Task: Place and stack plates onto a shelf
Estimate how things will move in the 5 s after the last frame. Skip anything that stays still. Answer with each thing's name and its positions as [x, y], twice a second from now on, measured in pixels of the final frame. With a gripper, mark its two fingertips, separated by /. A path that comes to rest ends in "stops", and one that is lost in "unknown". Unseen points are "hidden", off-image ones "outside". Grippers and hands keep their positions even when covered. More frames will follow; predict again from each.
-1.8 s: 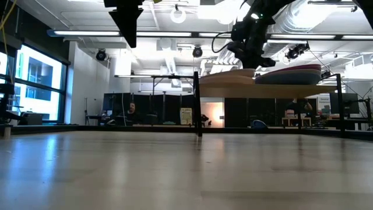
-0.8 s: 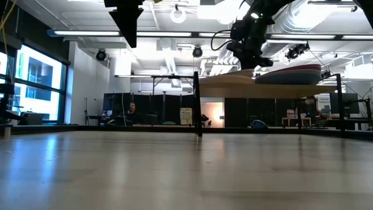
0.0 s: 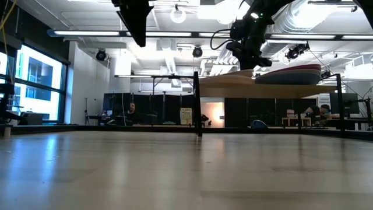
robot's left gripper: [141, 45]/[144, 48] [141, 46]/[143, 48] [140, 47]/[142, 49] [140, 47]/[142, 49] [140, 48]/[142, 50] [139, 47]/[141, 49] [138, 51]/[139, 51] stops
robot's right gripper: [243, 78]/[243, 78] [242, 77]/[244, 78] [242, 72]/[246, 75] [252, 49]/[256, 52] [265, 17]/[266, 23] outside outside outside outside outside outside

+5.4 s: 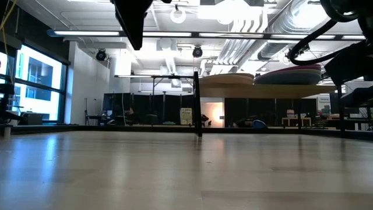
pale green plate: hidden hidden hidden [346, 37] [291, 17] [238, 20] [233, 36] [227, 55] [226, 62] [226, 68] [227, 71]
robot's right gripper: outside outside outside outside [287, 36]/[287, 36] [260, 41]/[260, 41] [257, 39]/[257, 39] [248, 53]/[248, 53] [246, 64]/[246, 64] [247, 69]/[247, 69] [247, 69]/[247, 69]

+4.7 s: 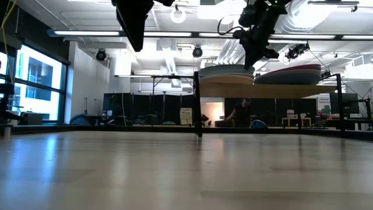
robot's left gripper: [139, 52]/[140, 51] [139, 52]/[140, 51] [139, 52]/[141, 51] [139, 52]/[141, 51] [140, 52]/[142, 51] [167, 41]/[176, 41] [184, 43]/[193, 40] [200, 34]/[210, 28] [206, 29]/[217, 23] stops

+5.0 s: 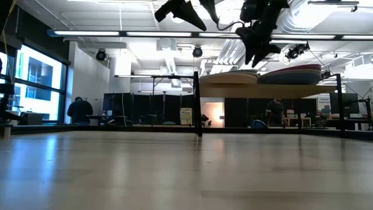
robot's left gripper: [206, 29]/[217, 23] [206, 29]/[217, 23] [208, 33]/[218, 26] [147, 51]/[153, 46] [88, 46]/[89, 42] [67, 36]/[63, 30] [18, 20]/[1, 7] outside outside outside outside
robot's right gripper: [247, 65]/[252, 67] [253, 51]/[258, 54] [258, 33]/[262, 38] [260, 20]/[263, 27] [264, 13]/[266, 21] [267, 3]/[268, 13] outside outside outside outside outside

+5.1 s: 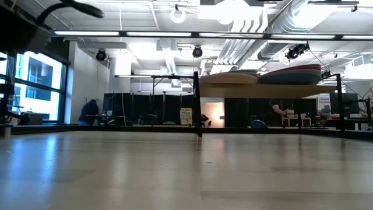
orange plate: hidden hidden hidden hidden hidden [17, 79] [79, 66] [154, 67] [195, 56] [202, 52] [212, 46]
robot's left gripper: outside outside outside outside outside outside [101, 52]/[101, 52] [142, 59]/[142, 59] [172, 50]/[172, 50] [175, 49]/[175, 49] [184, 45]/[184, 45]
robot's right gripper: outside outside outside outside outside outside [252, 13]/[253, 22] [249, 22]/[250, 28] [240, 28]/[241, 32] [232, 25]/[234, 29] [231, 23]/[234, 26]

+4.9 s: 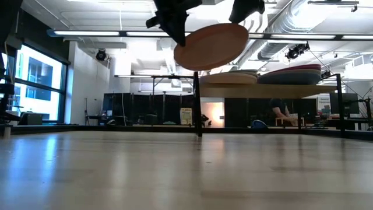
orange plate: [211, 47] [218, 42] [223, 40] [225, 43] [228, 47] [230, 52] [231, 55] [229, 60] [227, 66] [228, 69] [230, 71]
robot's left gripper: [183, 46]/[183, 46] [189, 42]/[189, 42] [192, 41]/[192, 41] [195, 40]/[196, 40] [195, 41]/[200, 37] [182, 12]/[186, 7] [161, 6]/[164, 2] [157, 8]/[160, 5] stops
robot's right gripper: [231, 22]/[233, 26] [234, 26]/[237, 29] [238, 29]/[238, 29] [239, 30]/[240, 30] [243, 31]/[243, 31] [249, 40]/[249, 40] [251, 48]/[251, 48] [248, 56]/[248, 56] [247, 62]/[247, 62] [245, 63]/[247, 64] [244, 62]/[251, 65]

